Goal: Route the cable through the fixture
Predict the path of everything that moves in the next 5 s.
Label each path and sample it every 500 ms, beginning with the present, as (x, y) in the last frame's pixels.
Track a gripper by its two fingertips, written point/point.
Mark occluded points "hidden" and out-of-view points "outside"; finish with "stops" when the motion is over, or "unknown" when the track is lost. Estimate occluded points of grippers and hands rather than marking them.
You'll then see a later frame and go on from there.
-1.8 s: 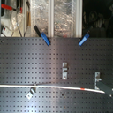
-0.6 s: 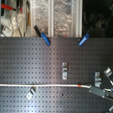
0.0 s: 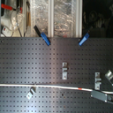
white cable with red mark: (56, 87) (56, 83) (56, 81) (54, 81) (54, 80) (53, 79) (52, 78) (50, 78) (48, 79) (46, 79) (45, 78)
robot's right gripper: (111, 92)/(111, 90) outside (107, 80)/(107, 78) (99, 81)/(99, 80) (99, 76)/(99, 74) (98, 68)/(98, 67) (96, 67)/(97, 66) (91, 71)/(91, 70) (86, 73)/(87, 72) (85, 75)/(85, 74) (80, 76)/(81, 75)

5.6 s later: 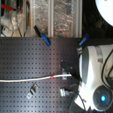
white cable with red mark: (44, 78) (44, 80) (44, 80) (44, 79) (44, 79) (44, 78) (43, 78) (43, 78) (43, 78) (43, 78) (43, 79)
robot's right gripper: (81, 80)/(82, 79) (82, 86)/(82, 85) (81, 87)/(82, 86) (82, 84)/(82, 83) (80, 80)/(80, 79) (80, 81)/(80, 80) (79, 81)/(80, 80) (80, 80)/(80, 79) (80, 80)/(80, 79) (80, 80)/(80, 79) (79, 81)/(79, 80)

